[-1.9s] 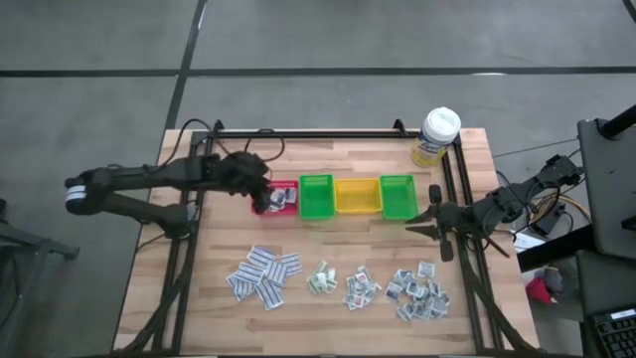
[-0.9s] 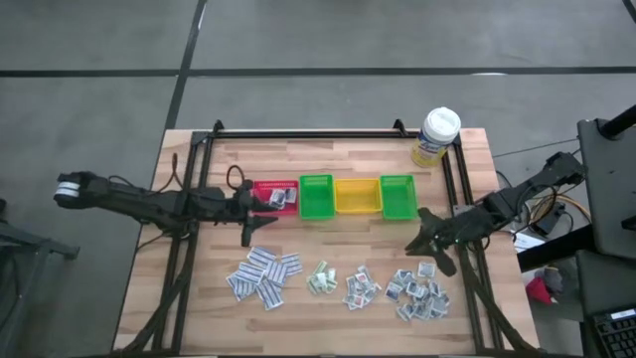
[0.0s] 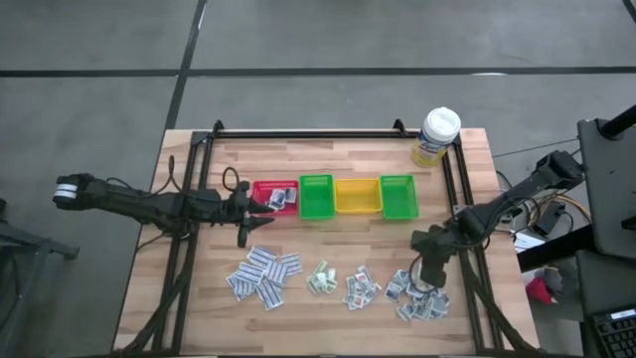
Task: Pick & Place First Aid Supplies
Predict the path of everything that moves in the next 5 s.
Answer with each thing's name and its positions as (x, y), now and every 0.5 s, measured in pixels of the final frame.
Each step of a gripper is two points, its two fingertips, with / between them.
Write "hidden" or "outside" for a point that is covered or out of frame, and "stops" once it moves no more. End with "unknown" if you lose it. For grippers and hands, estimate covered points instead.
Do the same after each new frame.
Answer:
small square wipe packet: (426, 270) hidden hidden hidden hidden hidden (401, 251) (374, 231) (362, 220) (349, 216) (342, 213)
robot's left gripper: (274, 211)/(274, 218) (274, 211)/(274, 219) (274, 211)/(274, 219) (274, 211)/(274, 219) (274, 211)/(274, 219) (274, 211)/(274, 219) (276, 211)/(276, 219) (283, 211)/(283, 219) (292, 210)/(292, 218) (311, 211)/(312, 219) (327, 213)/(327, 222)
robot's right gripper: (423, 271)/(424, 267) (424, 272)/(426, 264) (426, 269)/(428, 263) (427, 268)/(429, 262) (427, 263)/(428, 262) (425, 257)/(425, 257) (399, 248)/(399, 248) (374, 224)/(374, 224) (366, 213)/(366, 213) (352, 213)/(353, 213) (344, 211)/(344, 210)

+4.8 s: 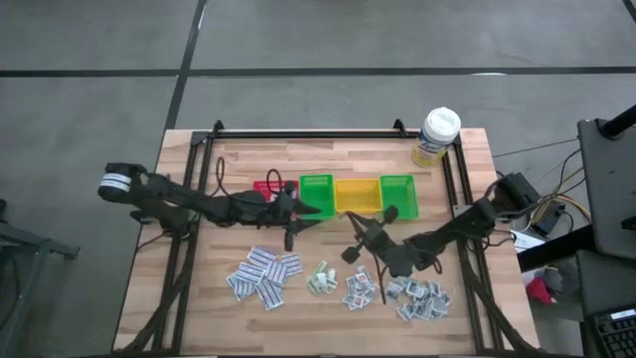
small square wipe packet: (343, 214) (340, 213) (339, 212) (339, 212) (339, 212) (338, 212) (331, 208) (304, 196) (289, 195) (285, 197) (282, 199)
robot's left gripper: (322, 212)/(322, 221) (331, 213)/(331, 221) (331, 211)/(332, 219) (332, 208)/(333, 217) (338, 208)/(339, 215) (338, 211)/(338, 211) (328, 206)/(329, 206) (298, 195)/(298, 195) (282, 194)/(282, 194) (278, 193)/(278, 193) (275, 197)/(275, 197)
robot's right gripper: (347, 211)/(347, 211) (342, 211)/(342, 211) (342, 211)/(342, 211) (342, 210)/(342, 210) (342, 210)/(342, 209) (339, 213)/(339, 212) (340, 216)/(343, 213) (342, 225)/(346, 220) (352, 243)/(353, 238) (370, 235)/(371, 230) (383, 228)/(383, 224)

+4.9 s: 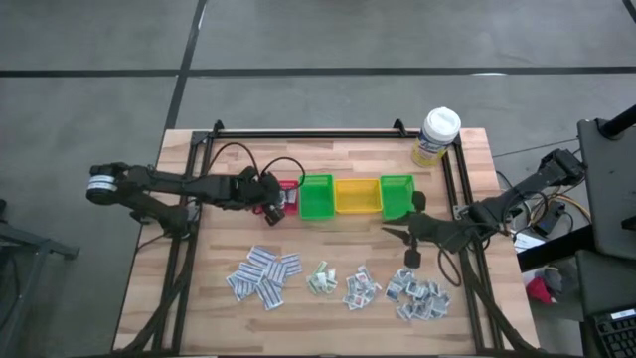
robot's left gripper: (276, 195)/(276, 195) (273, 200)/(273, 200) (272, 201)/(272, 201) (271, 203)/(271, 203) (272, 199)/(274, 202) (271, 192)/(275, 198) (273, 188)/(276, 195) (281, 199)/(283, 206) (278, 203)/(278, 211) (270, 202)/(271, 209) (268, 202)/(268, 210)
robot's right gripper: (382, 228)/(382, 224) (383, 227)/(384, 224) (390, 221)/(390, 218) (398, 216)/(399, 213) (399, 216)/(399, 213) (399, 216)/(399, 213) (399, 216)/(399, 213) (401, 239)/(400, 236) (397, 246)/(397, 243) (393, 256)/(392, 253) (395, 264)/(394, 259)

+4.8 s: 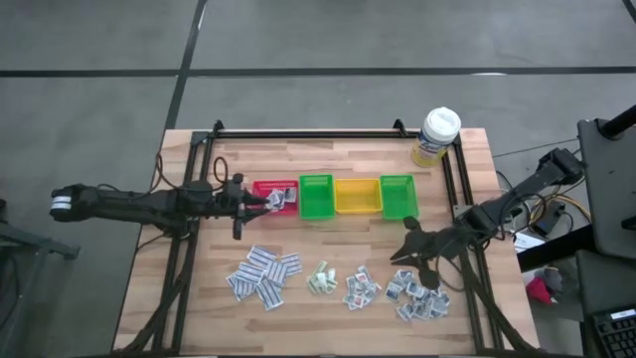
small square wipe packet: (401, 279) (401, 279) hidden hidden hidden hidden hidden hidden hidden hidden (388, 264)
small square wipe packet: (405, 276) hidden hidden hidden hidden hidden hidden hidden hidden hidden (391, 260)
robot's right gripper: (391, 264)/(390, 260) (396, 274)/(396, 265) (398, 280)/(398, 271) (399, 282)/(400, 275) (397, 283)/(398, 276) (396, 283)/(397, 278) (397, 282)/(397, 279) (397, 280)/(397, 280) (396, 280)/(396, 280) (397, 267)/(397, 267) (387, 262)/(387, 261)

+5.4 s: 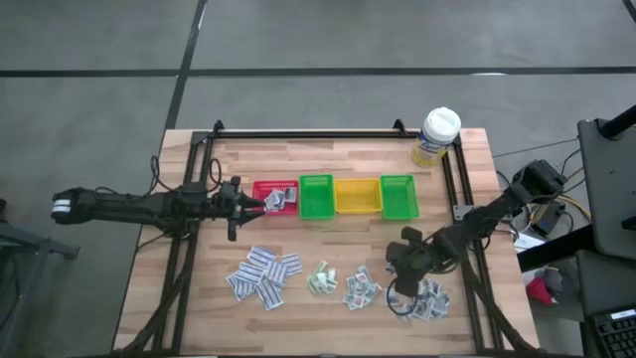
small square wipe packet: (392, 267) (391, 268) hidden hidden hidden hidden hidden (399, 266) (399, 266) (396, 266) (372, 272)
small square wipe packet: (395, 264) (394, 265) (398, 258) (403, 251) (403, 246) (402, 245) (402, 245) (402, 245) (403, 243) (399, 245) (399, 246)
robot's right gripper: (393, 265)/(393, 265) (392, 266)/(392, 266) (392, 266)/(392, 265) (394, 267)/(394, 263) (398, 267)/(399, 260) (402, 267)/(403, 260) (406, 265)/(407, 259) (406, 265)/(407, 259) (407, 260)/(407, 259) (406, 260)/(406, 260) (378, 277)/(378, 277)

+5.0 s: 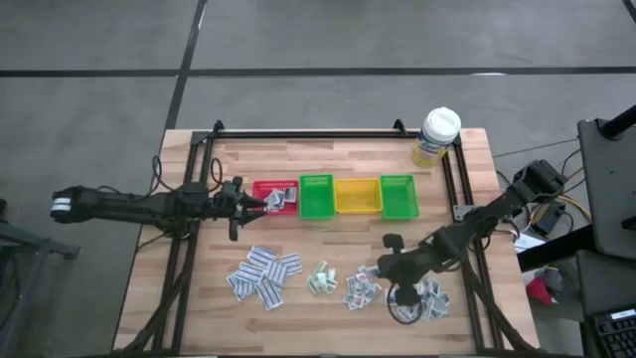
small square wipe packet: (372, 272) (355, 275) (345, 271) stops
robot's left gripper: (267, 205)/(267, 212) (274, 207)/(274, 215) (280, 214)/(278, 223) (296, 228)/(293, 237) (319, 242)/(315, 251) (333, 252)/(328, 261) (336, 255)/(331, 264) (336, 258)/(331, 267) (348, 264)/(343, 274) (345, 271)/(344, 273) (342, 273)/(342, 273)
robot's right gripper: (378, 277)/(378, 277) (359, 280)/(359, 280) (349, 273)/(349, 273) stops

